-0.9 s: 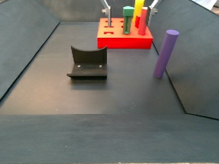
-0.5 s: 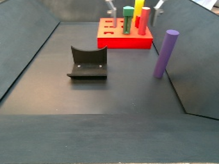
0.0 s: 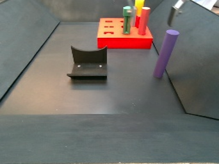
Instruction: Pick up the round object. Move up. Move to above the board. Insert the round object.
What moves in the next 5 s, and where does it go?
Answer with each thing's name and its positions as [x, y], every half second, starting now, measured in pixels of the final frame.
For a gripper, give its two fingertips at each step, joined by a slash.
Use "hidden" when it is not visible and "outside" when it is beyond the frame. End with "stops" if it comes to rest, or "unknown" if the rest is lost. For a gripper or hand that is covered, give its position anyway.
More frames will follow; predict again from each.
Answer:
purple cylinder peg: [166, 54] [166, 54] [166, 54] [166, 54] [167, 53] [166, 53] [167, 47] [172, 36] [181, 22] [189, 11] [184, 5]
gripper: [135, 25]/[167, 25] [152, 27]/[183, 28] [160, 40]/[188, 40] [157, 43]/[185, 43] [164, 43]/[177, 43] [163, 42]/[175, 42] [164, 37]/[176, 37] [169, 22]/[183, 22] [179, 5]/[195, 5] outside outside

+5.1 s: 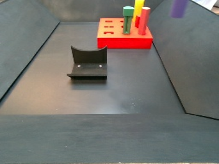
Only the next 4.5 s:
purple cylinder peg: [180, 4] [156, 2] hidden hidden [126, 2] [125, 5] [128, 8] [129, 8] [127, 10] [126, 15]
gripper: outside outside outside outside outside outside outside outside outside [122, 4]/[130, 4]

